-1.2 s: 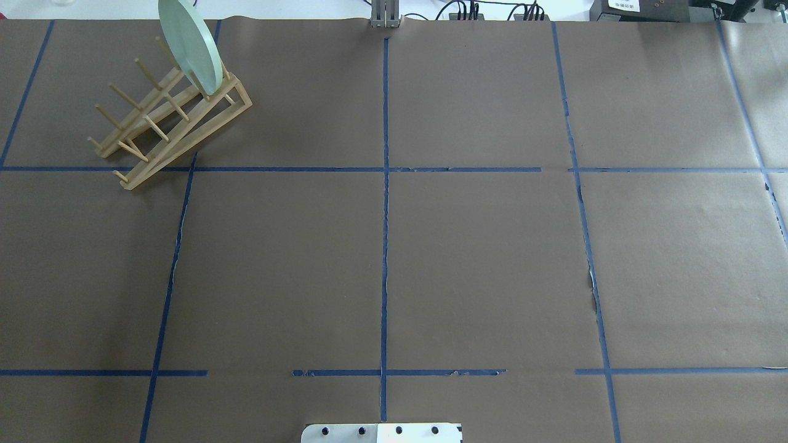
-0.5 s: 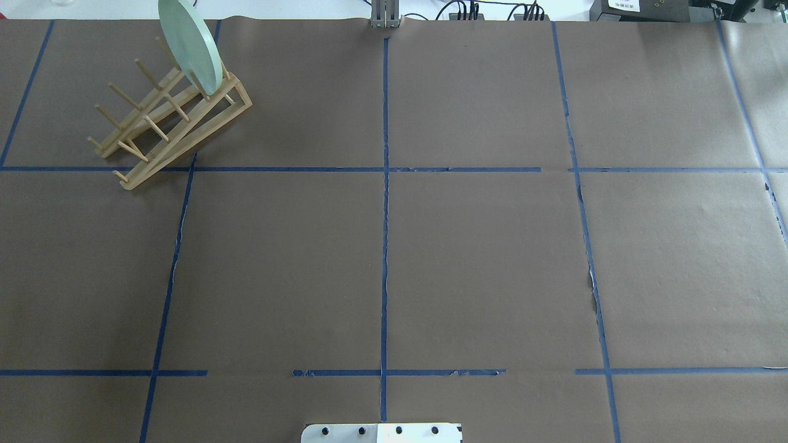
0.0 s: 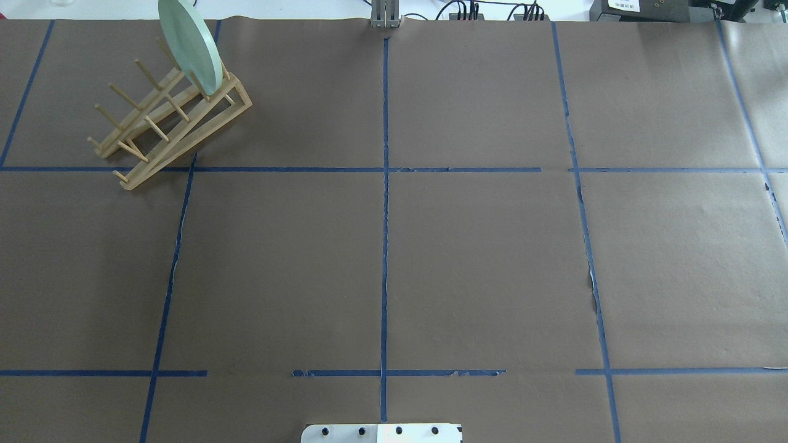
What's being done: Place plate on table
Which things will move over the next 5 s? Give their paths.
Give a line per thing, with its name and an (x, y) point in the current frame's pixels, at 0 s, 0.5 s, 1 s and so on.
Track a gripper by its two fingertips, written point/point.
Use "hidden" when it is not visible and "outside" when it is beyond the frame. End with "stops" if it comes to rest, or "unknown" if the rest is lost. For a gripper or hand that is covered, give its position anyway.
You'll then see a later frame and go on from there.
pale green plate: (191, 42) (191, 42) (191, 42) (191, 42) (191, 42) (193, 36) (194, 22) (205, 15) (261, 73) (277, 159) (269, 256)
black robot gripper: outside outside (48, 28)/(44, 18) (114, 33)/(110, 24) (157, 22)/(159, 15) (172, 12)/(178, 6) (174, 5)/(181, 0) outside (249, 20)/(262, 14) (280, 114)/(292, 108) (286, 219)/(292, 216)

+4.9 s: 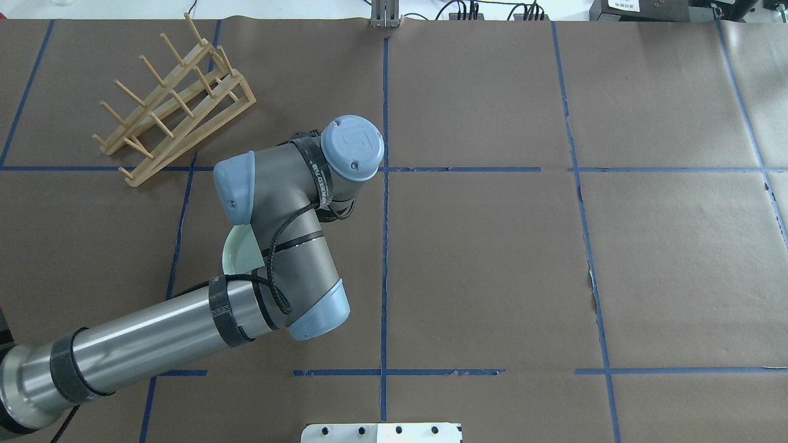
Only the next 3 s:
black robot gripper: (286, 217)/(292, 213) (289, 228)/(293, 224) (272, 203)/(279, 194) (208, 117)/(215, 98) (26, 101)/(31, 91) outside outside

